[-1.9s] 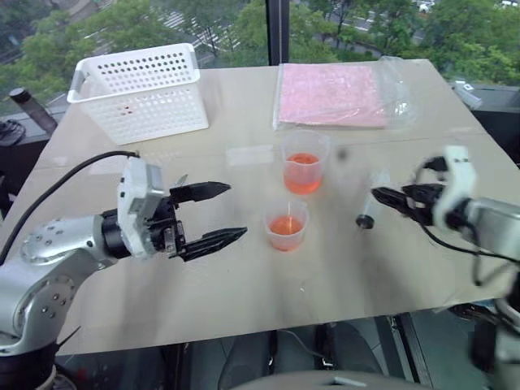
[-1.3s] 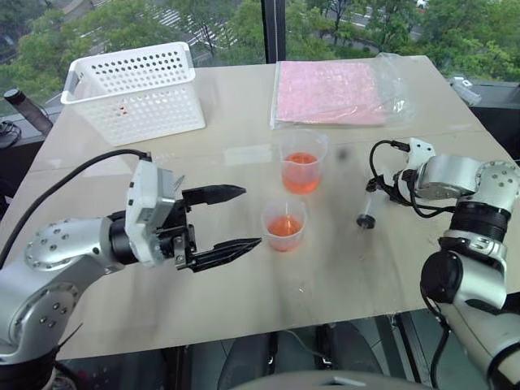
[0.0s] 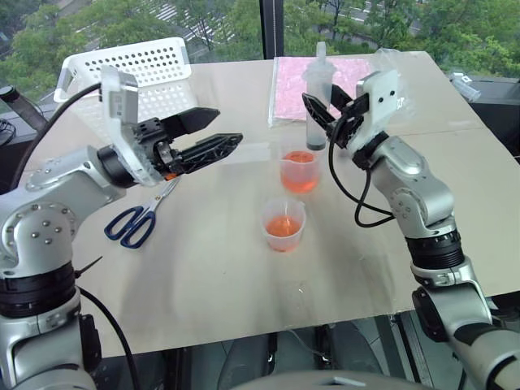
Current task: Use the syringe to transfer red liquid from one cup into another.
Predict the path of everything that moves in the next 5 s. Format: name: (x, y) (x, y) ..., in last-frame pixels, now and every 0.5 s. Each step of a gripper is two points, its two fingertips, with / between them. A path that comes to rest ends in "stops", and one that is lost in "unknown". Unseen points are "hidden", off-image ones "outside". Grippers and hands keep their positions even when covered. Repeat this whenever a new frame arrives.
clear plastic syringe: (318, 100) (304, 131) (299, 135) (302, 133) (296, 136) (294, 137) (293, 137) (293, 135) (293, 134) (293, 132) (299, 116)
left gripper: (220, 112)/(243, 136) (237, 111)/(259, 136) (279, 79)/(307, 107) (275, 72)/(301, 100) (276, 68)/(302, 97) (276, 70)/(300, 100) (291, 86)/(296, 100) (294, 89)/(294, 97) (294, 87)/(294, 95) (293, 85)/(293, 93) (256, 92)/(273, 112)
right gripper: (302, 94)/(327, 84) (289, 126)/(311, 116) (284, 130)/(306, 119) (287, 129)/(310, 118) (281, 133)/(305, 122) (278, 135)/(303, 123) (279, 135)/(302, 123) (279, 134)/(302, 121) (280, 134)/(303, 122) (280, 135)/(303, 123) (284, 119)/(308, 108)

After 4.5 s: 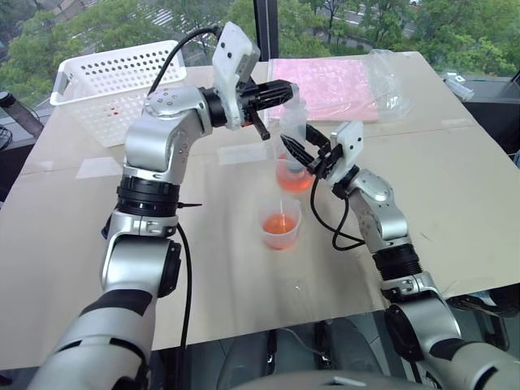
clear plastic syringe: (293, 132) (299, 116) (304, 88) (302, 72) (279, 146) (277, 173) (272, 171) (272, 172) (276, 167) (275, 183) (275, 171)
left gripper: (293, 85)/(293, 93) (256, 92)/(273, 112) (239, 128)/(255, 160) (208, 204)/(210, 252) (206, 215)/(206, 266) (223, 170)/(236, 206) (253, 110)/(268, 142) (251, 108)/(266, 139) (278, 120)/(280, 126) (274, 142)/(275, 148) (258, 123)/(263, 135)
right gripper: (280, 135)/(303, 123) (284, 119)/(308, 108) (286, 87)/(314, 77) (281, 66)/(318, 50) (262, 158)/(287, 137) (262, 184)/(284, 163) (258, 182)/(280, 161) (259, 184)/(280, 161) (262, 177)/(284, 156) (258, 188)/(279, 166) (258, 176)/(281, 154)

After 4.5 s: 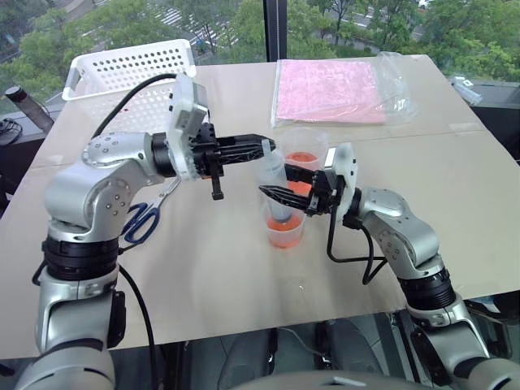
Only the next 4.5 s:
clear plastic syringe: (275, 183) (275, 171) (275, 160) (273, 149) (271, 150) (234, 132) (223, 170) (230, 193) (234, 195) (240, 196)
left gripper: (274, 142)/(275, 148) (258, 123)/(263, 135) (242, 104)/(250, 123) (254, 149)/(264, 176) (274, 164)/(284, 182) (245, 147)/(255, 158) (229, 178)/(238, 186) (229, 194)/(238, 201) (208, 183)/(223, 197) (196, 185)/(221, 214)
right gripper: (258, 188)/(279, 166) (258, 176)/(281, 154) (257, 163)/(282, 141) (254, 154)/(282, 131) (252, 155)/(281, 131) (301, 179)/(319, 132) (338, 215)/(356, 162) (349, 224)/(371, 172) (369, 230)/(392, 182) (400, 245)/(424, 206)

